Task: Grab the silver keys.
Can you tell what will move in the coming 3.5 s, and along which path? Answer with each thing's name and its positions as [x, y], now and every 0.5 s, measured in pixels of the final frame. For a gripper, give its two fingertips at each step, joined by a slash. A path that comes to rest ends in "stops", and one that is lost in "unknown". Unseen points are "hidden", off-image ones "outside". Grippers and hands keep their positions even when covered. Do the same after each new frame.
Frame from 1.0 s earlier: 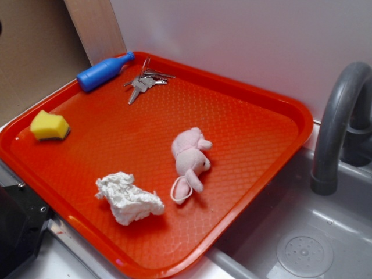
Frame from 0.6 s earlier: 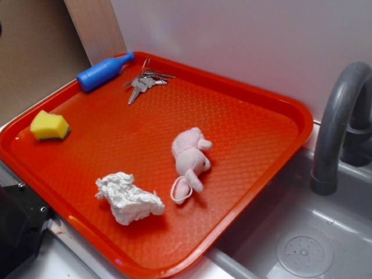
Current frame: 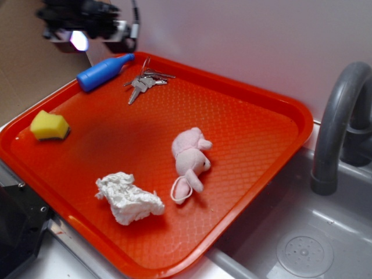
silver keys: [145, 81] [145, 82] [145, 83] [144, 83] [140, 83] [137, 83] [125, 72] [92, 44]
robot's right gripper: [77, 50]/[116, 50] [146, 54]/[180, 56] [139, 58]/[171, 67] [122, 57]/[154, 65] [134, 71]/[165, 78] [140, 73]/[156, 78] [123, 47]/[131, 48] [83, 7]/[92, 8]

